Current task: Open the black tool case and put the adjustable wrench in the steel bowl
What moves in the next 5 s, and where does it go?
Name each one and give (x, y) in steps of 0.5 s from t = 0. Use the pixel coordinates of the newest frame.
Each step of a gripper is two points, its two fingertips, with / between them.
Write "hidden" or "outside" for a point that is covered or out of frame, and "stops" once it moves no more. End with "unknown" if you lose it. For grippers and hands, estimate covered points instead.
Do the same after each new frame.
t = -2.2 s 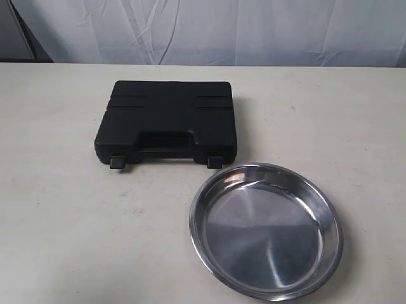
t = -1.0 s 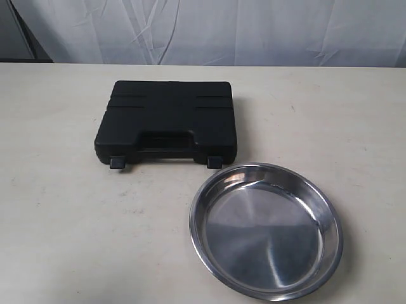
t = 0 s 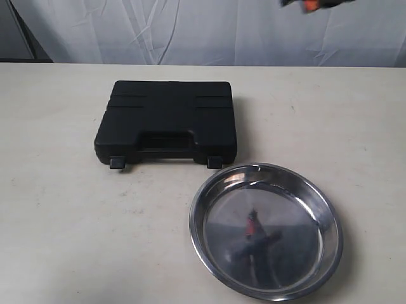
black tool case: (166, 123) (166, 123) (166, 123) (166, 123) (167, 123) (168, 123) (165, 123) (161, 122) (164, 116) (190, 100) (201, 99)
black-handled adjustable wrench: hidden hidden hidden hidden hidden hidden hidden (173, 130) (171, 134) (186, 128) (189, 128)
robot's right gripper: (304, 3)/(304, 3) (168, 133)/(176, 124) (162, 160)/(171, 147) (161, 161)/(171, 149) (177, 162)/(184, 148) (176, 160)/(181, 150) (164, 131)/(169, 122) (140, 92)/(147, 85) (150, 65)/(158, 60) (210, 25)/(215, 21) (230, 19)/(235, 15)

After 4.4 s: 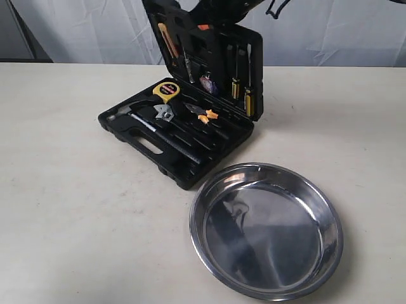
black tool case: (188, 101) (198, 99) (209, 97) (215, 106) (217, 115) (217, 115) (217, 115) (217, 115) (217, 115) (216, 114) (215, 112)
black-handled adjustable wrench: (185, 128) (188, 128) (192, 127) (192, 127) (192, 127) (192, 127) (192, 127) (192, 127) (192, 127) (192, 117) (193, 100)
robot's right gripper: (198, 29)/(205, 25) (229, 20)/(235, 15) (243, 30)/(264, 10) (262, 14)/outside (163, 60)/(163, 60) (216, 117)/(216, 117) (189, 90)/(189, 90) (174, 118)/(190, 111) (179, 127)/(193, 120) (182, 128)/(192, 124) (175, 94)/(185, 90)

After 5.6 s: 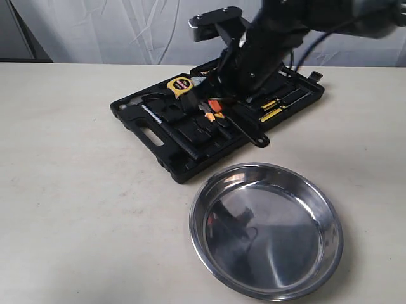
black-handled adjustable wrench: (230, 112) (297, 227) (287, 212) (284, 218) (285, 220) (279, 224) (271, 227) (265, 231) stops
robot's right gripper: (206, 102)/(218, 98) (274, 215)/(288, 211) (269, 195)/(283, 192) (268, 211)/(282, 209) (268, 209)/(282, 207) (262, 203)/(286, 198) (282, 161)/(283, 161) (334, 108)/(334, 108) outside outside outside

